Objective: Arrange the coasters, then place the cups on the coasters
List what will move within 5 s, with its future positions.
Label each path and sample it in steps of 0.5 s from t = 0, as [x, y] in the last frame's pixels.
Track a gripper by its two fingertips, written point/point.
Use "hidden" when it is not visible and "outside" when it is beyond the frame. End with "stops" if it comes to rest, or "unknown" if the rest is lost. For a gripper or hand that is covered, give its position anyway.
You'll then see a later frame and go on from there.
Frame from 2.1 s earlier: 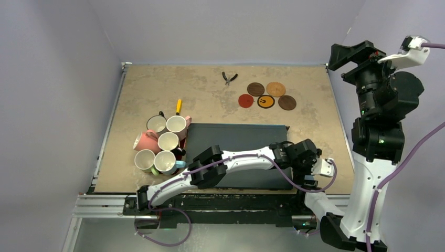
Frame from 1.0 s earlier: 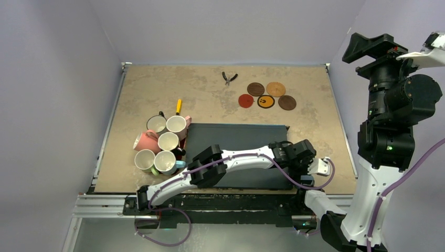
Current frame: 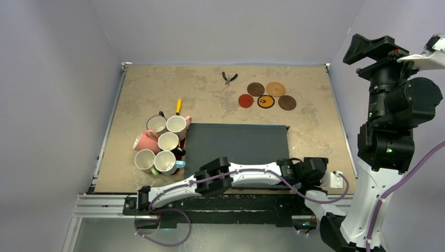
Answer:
robot's left gripper: [315, 170]/[314, 190] [314, 170]/[312, 190] [308, 163]/[308, 182] [303, 154]/[303, 173] [299, 139]/[300, 158] [299, 139]/[299, 158] [285, 129]/[291, 151] [219, 93]/[235, 106] [203, 100]/[221, 110] [200, 101]/[218, 109] [199, 100]/[217, 108]
robot's right gripper: [359, 36]/[386, 48] [357, 46]/[383, 58] [350, 47]/[376, 58] [349, 47]/[374, 58] [345, 48]/[370, 59] [346, 49]/[371, 61] [325, 74]/[346, 87] [310, 125]/[325, 141] [298, 147]/[306, 166] [297, 150]/[301, 169] [296, 152]/[300, 171]

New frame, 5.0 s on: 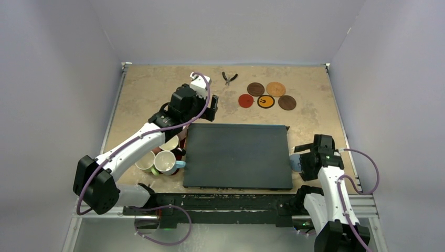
blue round coaster: [299, 163] [299, 160] [299, 152] [301, 138] [303, 130] [304, 125] [304, 125] [304, 125] [304, 125] [304, 124] [306, 120]
robot's left gripper: [199, 100]/[217, 108] [198, 100]/[216, 107] [197, 100]/[216, 107] [196, 101]/[214, 108] [194, 101]/[212, 108] [193, 101]/[211, 109] [192, 101]/[211, 109] [190, 98]/[209, 106] stops
robot's right gripper: [296, 152]/[300, 171] [296, 152]/[300, 171] [296, 142]/[298, 160] [297, 128]/[299, 146] [298, 115]/[299, 132] [306, 122]/[315, 139] [303, 130]/[318, 142] [298, 128]/[314, 138] [297, 129]/[313, 138] [297, 123]/[312, 130] [298, 119]/[312, 126]

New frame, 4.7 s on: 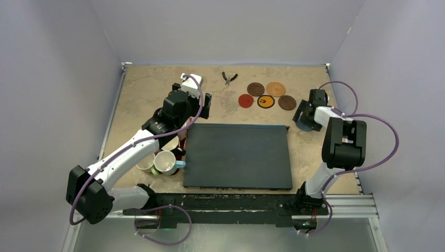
blue round coaster: [305, 123] [307, 116] [308, 105] [307, 95] [300, 88] [295, 85] [293, 83] [292, 83] [288, 80] [283, 78] [279, 77]
robot's left gripper: [190, 96]/[210, 103] [192, 97]/[212, 104] [193, 98]/[212, 104] [195, 100]/[213, 107] [196, 102]/[214, 109] [196, 102]/[215, 109] [196, 104]/[215, 111] stops
robot's right gripper: [297, 121]/[311, 127] [300, 113]/[314, 120] [302, 102]/[315, 109] [298, 92]/[311, 98] [291, 85]/[304, 90] [282, 81]/[296, 87] [284, 81]/[298, 90] [290, 77]/[301, 87] [284, 73]/[294, 81] [276, 72]/[285, 78] [269, 73]/[280, 78]

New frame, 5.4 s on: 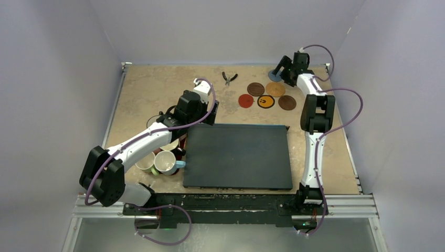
blue round coaster: [275, 75] [275, 75] [272, 74] [269, 74] [266, 76] stops
robot's left gripper: [198, 107]/[215, 113] [198, 107]/[215, 114] [198, 107]/[215, 114] [199, 108]/[216, 115] [199, 108]/[216, 115] [199, 108]/[216, 115] [198, 107]/[216, 114] [182, 98]/[200, 100] [162, 104]/[179, 99] [163, 122]/[175, 118] [165, 127]/[172, 125]
robot's right gripper: [273, 72]/[285, 80] [273, 66]/[284, 75] [270, 63]/[280, 71] [266, 66]/[276, 71] [263, 68]/[273, 72] [260, 70]/[271, 74] [263, 69]/[274, 75] [275, 75]/[288, 83] [277, 64]/[292, 68] [271, 83]/[282, 85] [271, 85]/[282, 87]

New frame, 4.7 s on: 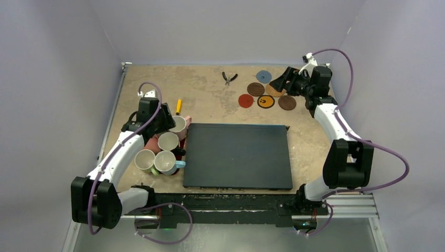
pale pink mug: [178, 127] [178, 127] [178, 127] [179, 127] [182, 126] [193, 123] [204, 121] [208, 120] [207, 124] [230, 101] [252, 81]
robot's left gripper: [164, 126]/[174, 123] [166, 127]/[171, 125] [169, 126]/[172, 125] [171, 128]/[172, 128] [170, 126]/[170, 126] [171, 116]/[171, 116] [189, 114]/[189, 114] [199, 118]/[199, 118] [198, 123]/[198, 123] [194, 114]/[212, 110] [179, 108]/[198, 105]
robot's right gripper: [271, 83]/[282, 85] [271, 86]/[282, 88] [271, 86]/[282, 88] [271, 86]/[281, 88] [270, 86]/[281, 88] [266, 89]/[278, 91] [233, 97]/[247, 97] [209, 115]/[222, 112] [215, 122]/[215, 122] [233, 104]/[233, 104] [263, 66]/[263, 66]

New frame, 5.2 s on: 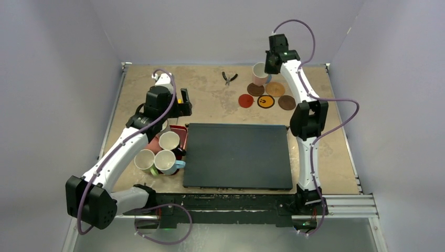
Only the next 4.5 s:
pale pink mug: [261, 74] [266, 70] stops
robot's left gripper: [172, 106]/[191, 105] [164, 115]/[184, 115] stops
robot's right gripper: [269, 70]/[269, 70] [275, 65]/[275, 65] [274, 67]/[274, 67] [276, 66]/[276, 66] [276, 67]/[276, 67] [276, 67]/[276, 67] [276, 67]/[276, 67] [274, 65]/[278, 66] [269, 62]/[279, 64] [265, 60]/[280, 62]

